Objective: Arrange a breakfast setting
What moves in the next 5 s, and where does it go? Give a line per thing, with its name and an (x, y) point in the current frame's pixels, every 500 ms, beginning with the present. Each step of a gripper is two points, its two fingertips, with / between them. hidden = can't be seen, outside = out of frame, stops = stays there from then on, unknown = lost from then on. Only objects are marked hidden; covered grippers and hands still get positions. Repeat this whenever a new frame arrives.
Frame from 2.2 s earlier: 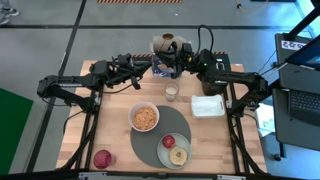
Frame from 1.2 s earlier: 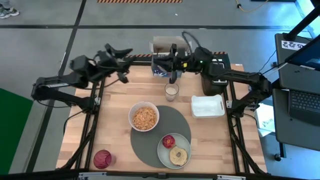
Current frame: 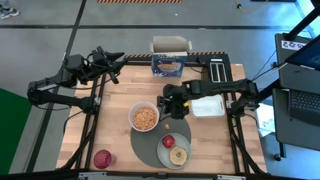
robot's left gripper: (124, 53)/(127, 59) (124, 54)/(128, 60) (125, 55)/(128, 61) (125, 55)/(128, 61) (129, 57)/(132, 62) (130, 57)/(133, 63) (130, 57)/(133, 63) (130, 57)/(133, 63) (130, 57)/(133, 62) (143, 62)/(145, 68) (123, 61)/(123, 64)
robot's right gripper: (165, 114)/(165, 114) (162, 115)/(161, 115) (162, 114)/(161, 114) (162, 116)/(162, 116) (162, 117)/(162, 117) (162, 117)/(162, 117) (162, 116)/(161, 116) (163, 116)/(161, 115) (166, 112)/(165, 111) (157, 93)/(156, 91) (188, 71)/(188, 69)

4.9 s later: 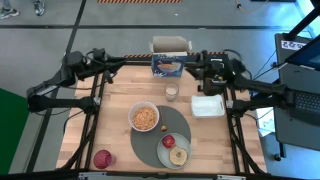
robot's left gripper: (126, 58)/(127, 61) (126, 74)/(126, 75) (121, 72)/(121, 72) (123, 79)/(123, 79) (118, 82)/(118, 82) (122, 90)/(122, 90) (126, 100)/(126, 100) (127, 107)/(127, 107) stops
robot's right gripper: (184, 68)/(184, 66) (199, 80)/(198, 78) (228, 79)/(228, 79) (217, 87)/(217, 86) (219, 87)/(219, 87) (213, 87)/(213, 86) (210, 88)/(210, 88) (203, 97)/(203, 97) (203, 101)/(203, 100) stops

